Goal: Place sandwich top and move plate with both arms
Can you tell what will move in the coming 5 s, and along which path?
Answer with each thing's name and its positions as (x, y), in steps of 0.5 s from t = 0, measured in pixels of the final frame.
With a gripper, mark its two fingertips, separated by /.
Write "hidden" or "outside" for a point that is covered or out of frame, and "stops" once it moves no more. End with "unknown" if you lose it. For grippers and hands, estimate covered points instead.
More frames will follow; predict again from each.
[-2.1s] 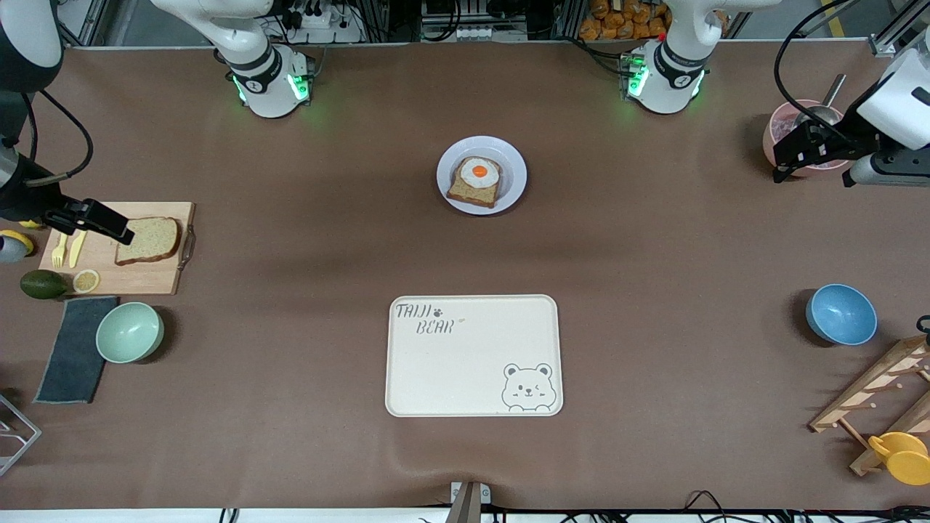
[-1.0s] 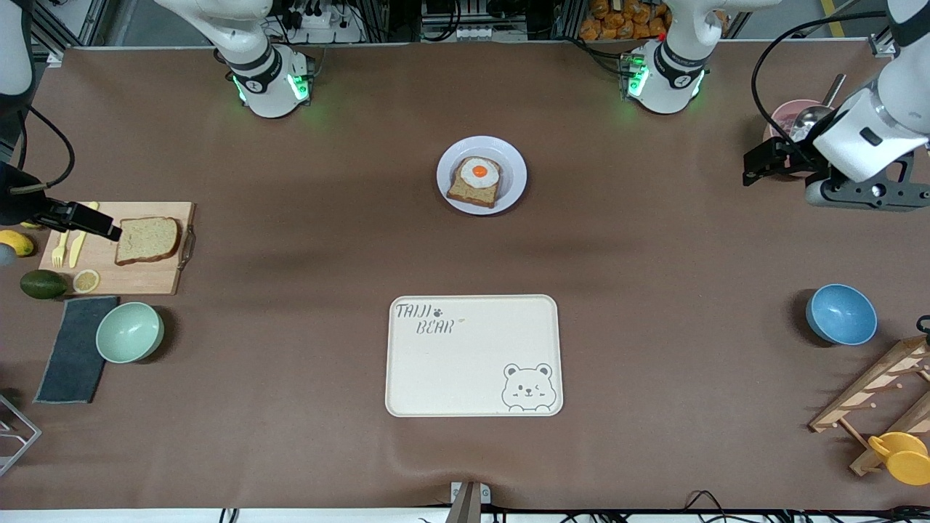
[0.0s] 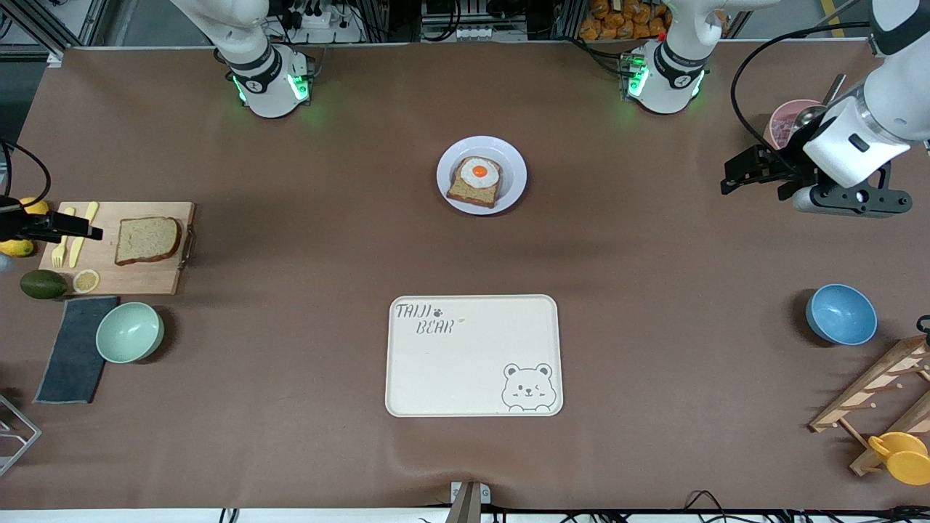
plain bread slice: (148, 240) (148, 240) (148, 240) (148, 240) (148, 240) (148, 240) (148, 240) (149, 239) (150, 239) (151, 238) (186, 237)
robot's left gripper: (724, 190)/(776, 195) (706, 194)/(756, 198) (690, 196)/(739, 201) stops
robot's right gripper: (63, 238)/(100, 235) (76, 249)/(108, 244) (87, 254)/(116, 248) (95, 258)/(120, 250) (102, 256)/(121, 250) (111, 254)/(124, 249) (115, 253)/(124, 250) (118, 253)/(125, 250) (121, 252)/(122, 251) (120, 249)/(121, 249) (134, 253)/(135, 253)

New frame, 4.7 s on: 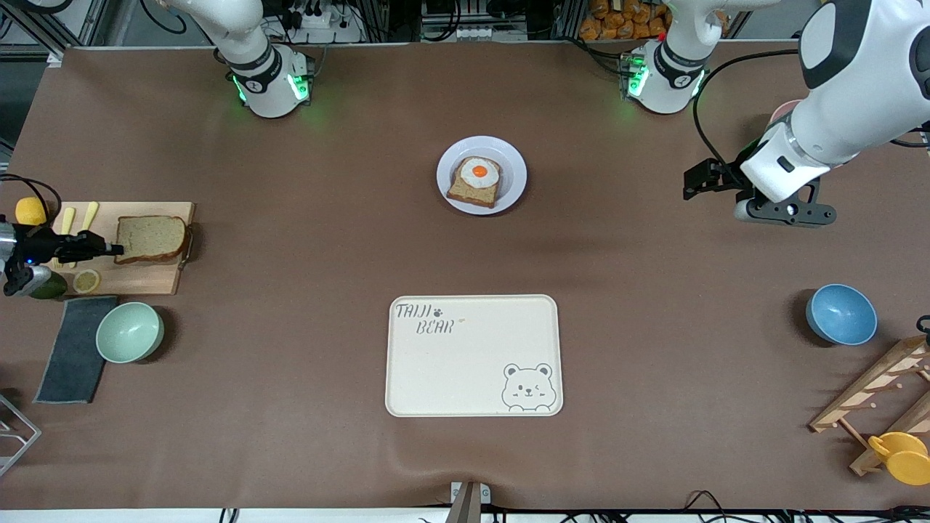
plain bread slice: (151, 238) (203, 237) (255, 235) (309, 232) (365, 218) (410, 204) (447, 188) (469, 175) (476, 171) stops
robot's right gripper: (121, 250)/(122, 250) (143, 255)/(144, 254) (203, 257)/(204, 256) (283, 244)/(284, 244) (335, 233)/(336, 233) (376, 216)/(377, 215) (425, 199)/(426, 198) (444, 184)/(445, 183) (453, 177)/(454, 177) stops

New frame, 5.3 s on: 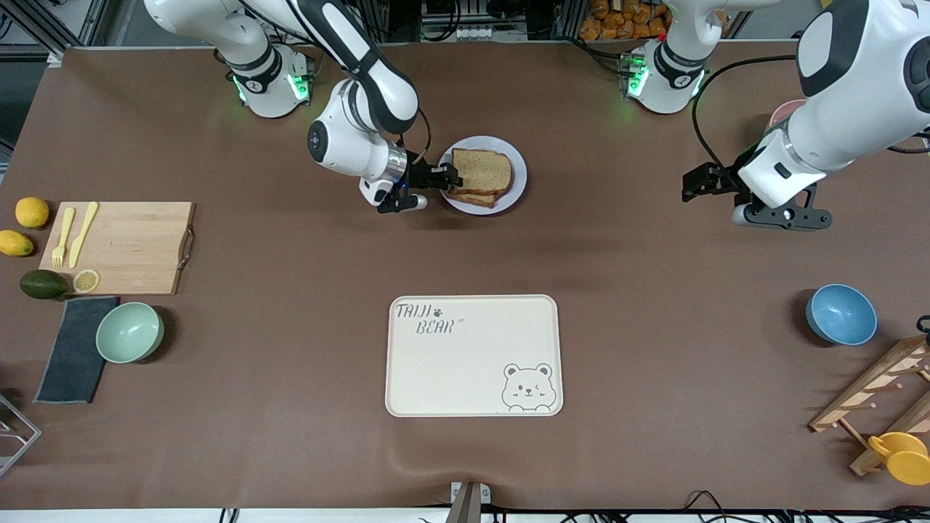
robot's left gripper: (685, 197)/(733, 202) (679, 200)/(726, 205) (638, 203)/(679, 208) (602, 205)/(637, 207) (567, 196)/(600, 200) (549, 191)/(580, 197) (527, 183)/(557, 190) (522, 179)/(552, 185) (509, 180)/(538, 185) stops
robot's right gripper: (447, 185)/(461, 182) (434, 213)/(449, 210) (387, 246)/(400, 244) (301, 260)/(314, 258) (221, 249)/(246, 248) (113, 195)/(153, 195) (86, 170)/(132, 171) (98, 179)/(143, 184) (111, 181)/(158, 185) (111, 186)/(157, 191) (96, 191)/(143, 194)

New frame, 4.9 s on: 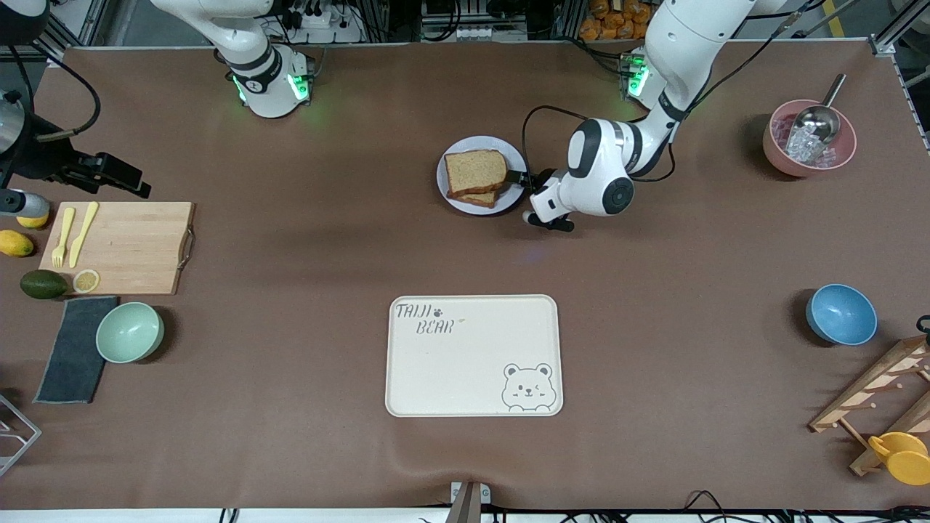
plain bread slice: (475, 171) (471, 170) (468, 169) (470, 176) (476, 187) (477, 199) (472, 217) (464, 238) (458, 271) (457, 301) (456, 314)
white round plate: (481, 176) (479, 175) (476, 175) (480, 180) (488, 189) (491, 198) (489, 214) (481, 234) (476, 265) (474, 296) (474, 311)
bread slice with fried egg: (475, 182) (473, 181) (470, 180) (474, 187) (481, 197) (485, 207) (482, 225) (474, 244) (469, 277) (468, 308) (468, 321)
robot's left gripper: (508, 176)/(537, 184) (502, 172)/(531, 180) (504, 170)/(518, 175) (505, 172)/(509, 174) (516, 185)/(520, 186) (520, 197)/(522, 197) (510, 210)/(512, 210) (509, 228)/(511, 229) (505, 254)/(506, 255) (508, 289)/(509, 289) (503, 300)/(504, 300)

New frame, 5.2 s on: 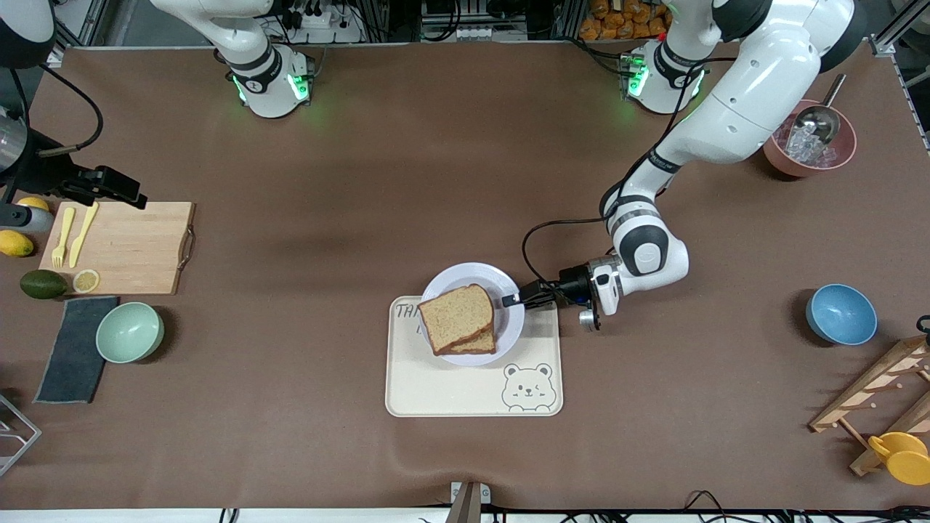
plain bread slice: (456, 317) (460, 327) (463, 330) (458, 335) stops
white round plate: (474, 314) (475, 322) (477, 326) (473, 331) stops
bread slice with fried egg: (468, 324) (472, 333) (473, 336) (468, 340) stops
robot's left gripper: (503, 303)/(504, 304) (504, 311)/(505, 311) (510, 315)/(511, 316) (507, 317)/(508, 319) (529, 328)/(536, 339) (540, 330)/(556, 340) (556, 319)/(576, 330) (603, 299)/(633, 308) (646, 271)/(686, 275) (697, 235)/(743, 238) (740, 192)/(796, 193)

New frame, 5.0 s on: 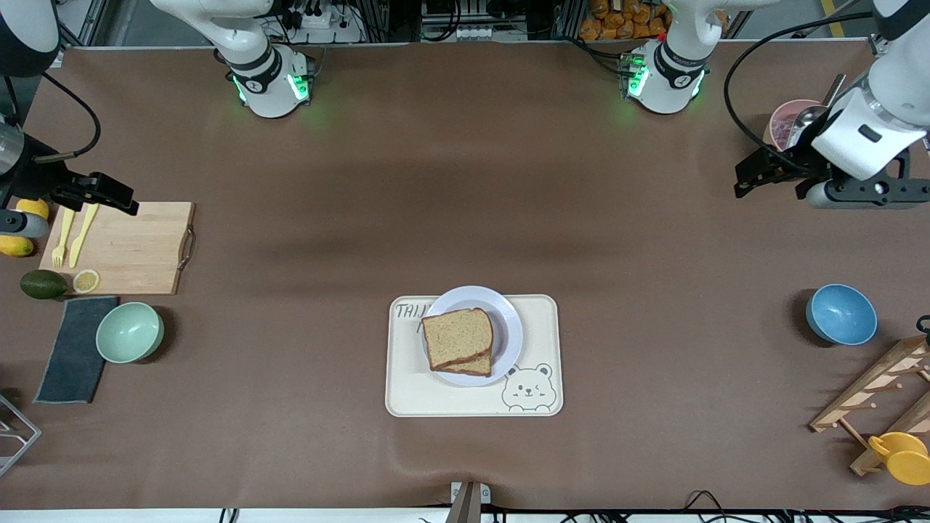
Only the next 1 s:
robot's left gripper: (737, 194)/(792, 195) (761, 178)/(824, 178) (762, 176)/(825, 179)

